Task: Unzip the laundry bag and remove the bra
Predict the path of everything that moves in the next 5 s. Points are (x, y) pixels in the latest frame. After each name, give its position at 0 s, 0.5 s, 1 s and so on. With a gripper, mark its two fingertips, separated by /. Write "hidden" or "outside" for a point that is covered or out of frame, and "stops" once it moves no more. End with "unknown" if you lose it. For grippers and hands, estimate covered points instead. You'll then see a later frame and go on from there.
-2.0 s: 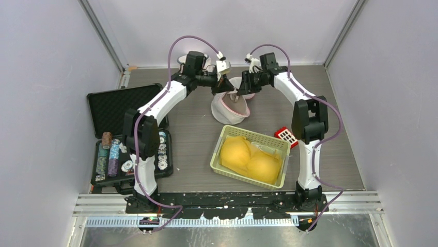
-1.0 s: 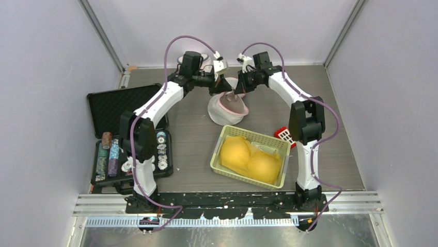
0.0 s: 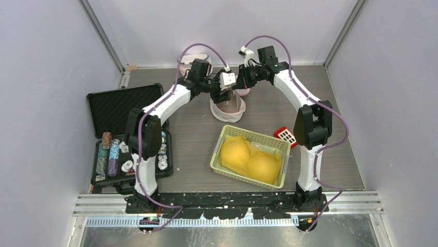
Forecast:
white mesh laundry bag with pink trim: (229, 103) (232, 100) (234, 97) stops
taupe bra: (229, 104) (234, 94) (236, 82) (241, 68) (244, 63) (248, 56) (246, 63) (246, 65) stops
robot's left gripper: (227, 86)/(230, 98) (232, 87)/(233, 88) (231, 72)/(232, 73) (234, 56)/(234, 57) (238, 52)/(238, 53) (241, 48)/(241, 49) (240, 55)/(240, 55) (240, 58)/(241, 59) (240, 60)/(240, 61) (240, 59)/(240, 60) (244, 62)/(244, 63)
robot's right gripper: (233, 88)/(233, 88) (233, 84)/(233, 84) (239, 80)/(247, 78) (254, 71)/(263, 70) (260, 66)/(268, 61) (261, 66)/(269, 59) (264, 70)/(271, 62) (265, 67)/(271, 61) (266, 63)/(272, 58) (255, 73)/(262, 65) (256, 65)/(257, 64)

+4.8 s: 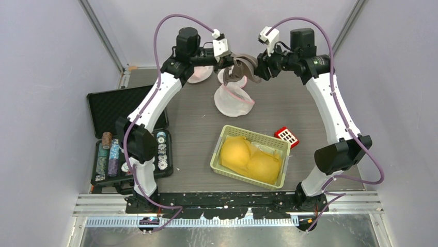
taupe bra: (242, 68) (249, 66) (273, 35) (265, 39) (255, 61) (245, 75) (242, 74) (238, 70) (235, 54) (242, 37) (248, 37)
robot's left gripper: (242, 60)/(242, 61) (243, 65)/(245, 77) (226, 55)/(234, 75) (222, 39)/(232, 60) (224, 34)/(234, 56) (227, 56)/(234, 70) (232, 68)/(232, 68) (233, 66)/(234, 66) (234, 44)/(235, 44) (241, 31)/(241, 31) (246, 27)/(246, 27)
robot's right gripper: (253, 72)/(260, 65) (260, 58)/(260, 58) (280, 29)/(280, 29) (272, 26)/(272, 26) (265, 39)/(265, 39) (248, 60)/(248, 60) (247, 65)/(246, 65) (255, 39)/(251, 49) (265, 69)/(269, 77) (245, 77)/(246, 83) (239, 65)/(236, 69)

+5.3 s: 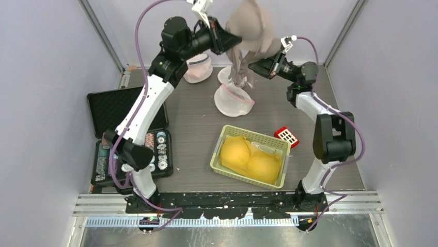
taupe bra: (251, 38) (242, 85) (249, 111) (249, 129) (251, 141) (252, 149) stops
light green plastic basket: (250, 157) (250, 157) (250, 157) (250, 157) (250, 157) (250, 157) (250, 155) (250, 152) (249, 149) stops
yellow bra: (250, 160) (250, 160) (250, 160) (250, 160) (250, 160) (250, 160) (250, 158) (249, 155) (248, 151) stops
robot's left gripper: (240, 37)/(241, 37) (223, 77)/(224, 77) (223, 101)/(224, 101) (228, 125)/(228, 125) (234, 146)/(234, 147) (232, 149)/(233, 149) (224, 145)/(225, 146) (229, 138)/(230, 139) (223, 139)/(230, 147) (221, 128)/(224, 142) (227, 140)/(227, 148)
robot's right gripper: (249, 66)/(249, 66) (272, 96)/(272, 96) (273, 135)/(273, 135) (277, 143)/(277, 143) (281, 147)/(281, 147) (275, 156)/(276, 156) (277, 147)/(277, 147) (279, 140)/(279, 140) (277, 157)/(283, 152) (275, 149)/(281, 143) (269, 158)/(274, 154)

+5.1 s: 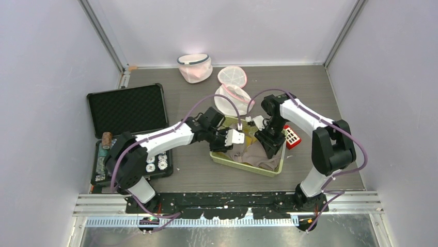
white mesh laundry bag with pink trim: (233, 93) (233, 93) (233, 93) (233, 93) (233, 93) (229, 97) (225, 100) (215, 106) stops
robot's left gripper: (227, 145)/(226, 151) (229, 159)/(228, 165) (223, 134)/(227, 148) (212, 94)/(221, 106) (223, 77)/(232, 86) (226, 90)/(232, 98) (213, 110)/(215, 118) (199, 113)/(198, 122) (193, 96)/(197, 108) (188, 114)/(197, 115) (193, 114)/(200, 113)
robot's right gripper: (270, 158)/(274, 154) (276, 156)/(282, 150) (271, 141)/(278, 132) (262, 110)/(276, 99) (258, 95)/(272, 92) (257, 91)/(270, 90) (255, 90)/(268, 91) (246, 89)/(257, 91) (233, 90)/(242, 92) (233, 91)/(238, 92) (234, 91)/(236, 92)

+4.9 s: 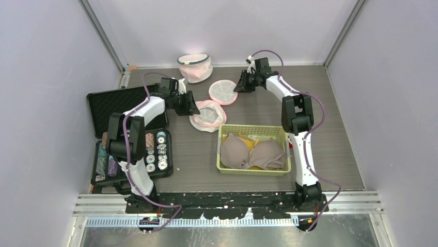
white mesh laundry bag with pink trim: (214, 106) (213, 106) (218, 101) (236, 82) (238, 93) (232, 97) (231, 104) stops
robot's left gripper: (193, 114)/(200, 112) (192, 120)/(198, 118) (197, 115)/(197, 115) (212, 86)/(213, 86) (217, 97)/(218, 97) (217, 93)/(217, 93) (215, 96)/(216, 95) (212, 98)/(216, 96) (204, 104)/(211, 102) (214, 115)/(219, 114) (219, 114)/(219, 114)
robot's right gripper: (234, 91)/(236, 92) (234, 91)/(235, 91) (240, 84)/(240, 85) (262, 57)/(262, 57) (257, 77)/(258, 77) (239, 84)/(240, 83) (225, 107)/(229, 95) (224, 100)/(232, 89) (228, 90)/(238, 85) (227, 90)/(237, 89) (230, 96)/(233, 96)

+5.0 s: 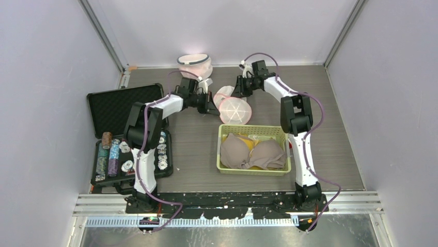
white mesh laundry bag with pink trim: (233, 106) (229, 107) (229, 108) (231, 109) (232, 110) (230, 112) (231, 111) (231, 112) (238, 110) (273, 107) (297, 113)
robot's left gripper: (219, 113)/(219, 113) (212, 98)/(214, 98) (206, 112)/(215, 112) (214, 113)/(220, 113) (223, 104)/(224, 104) (217, 112)/(217, 112) (218, 111)/(219, 111) (217, 110)/(220, 110) (209, 107)/(220, 107) (206, 80)/(219, 88) (199, 62)/(210, 75)
robot's right gripper: (231, 97)/(233, 98) (238, 96)/(242, 97) (236, 82)/(243, 83) (235, 99)/(237, 99) (235, 106)/(236, 106) (236, 102)/(242, 103) (238, 96)/(248, 92) (225, 111)/(232, 102) (235, 111)/(242, 102) (273, 104)/(282, 98) (296, 114)/(307, 110)

